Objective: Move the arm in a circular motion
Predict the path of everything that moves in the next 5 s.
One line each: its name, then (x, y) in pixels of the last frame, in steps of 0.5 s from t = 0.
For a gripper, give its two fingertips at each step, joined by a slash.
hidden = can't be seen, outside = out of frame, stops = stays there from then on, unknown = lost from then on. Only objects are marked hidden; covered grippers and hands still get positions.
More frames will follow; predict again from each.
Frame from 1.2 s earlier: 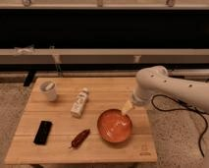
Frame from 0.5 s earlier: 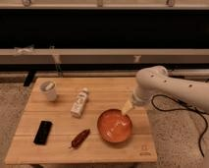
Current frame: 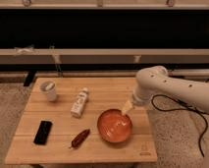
robot's right gripper: (123, 113)/(143, 107) (123, 113)/(143, 107) (123, 110)/(142, 105) (114, 97)/(132, 92) (95, 94)/(112, 85) (75, 105)/(90, 89) (68, 124)/(80, 102) (76, 142)/(90, 117) (95, 132)/(111, 112) (111, 111)/(127, 98) (108, 94)/(124, 83)

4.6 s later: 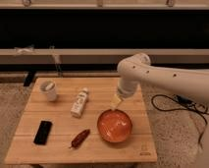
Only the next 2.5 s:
robot's right gripper: (112, 108)/(128, 95) (105, 92)/(120, 81) (89, 90)/(102, 76) (76, 103)/(88, 85) (75, 123)/(87, 100) (87, 125)/(101, 105)

